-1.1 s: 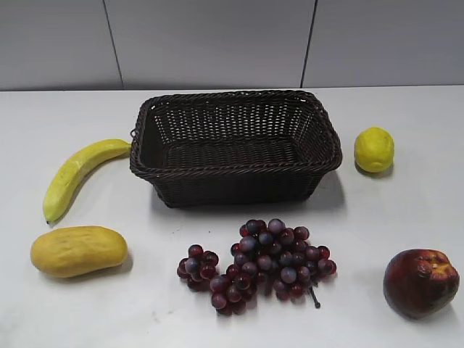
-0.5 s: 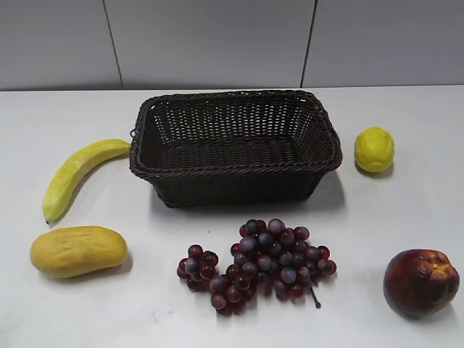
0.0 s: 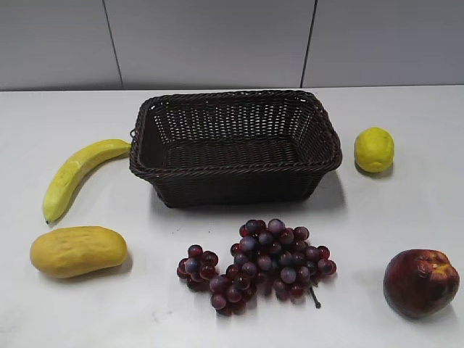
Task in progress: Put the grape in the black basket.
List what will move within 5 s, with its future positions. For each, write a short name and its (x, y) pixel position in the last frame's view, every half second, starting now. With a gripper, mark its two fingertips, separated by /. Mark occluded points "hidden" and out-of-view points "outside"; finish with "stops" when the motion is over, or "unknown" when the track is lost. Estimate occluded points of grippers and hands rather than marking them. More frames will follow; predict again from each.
bunch of purple grapes: (260, 264) (260, 264) (260, 264) (260, 264) (260, 264) (260, 264) (261, 264) (262, 265) (258, 254) (243, 201) (244, 96)
robot's left gripper: outside outside outside outside (131, 173)/(144, 216) (237, 230)/(258, 271) (235, 253)/(256, 295) (245, 260)/(268, 300) (240, 282)/(249, 300) (238, 203)/(246, 223) (231, 77)/(235, 101)

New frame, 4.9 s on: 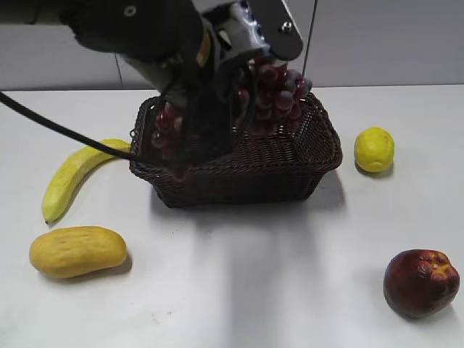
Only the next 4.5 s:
bunch of purple grapes: (236, 112) (247, 77) (234, 106) (242, 132) (243, 141) stops
robot's left gripper: (224, 103)/(228, 126) (221, 59)/(224, 80) (231, 98)/(233, 116) (233, 111)/(238, 145) (201, 59)/(214, 103) (80, 79)/(111, 102) outside/(14, 106) outside outside outside

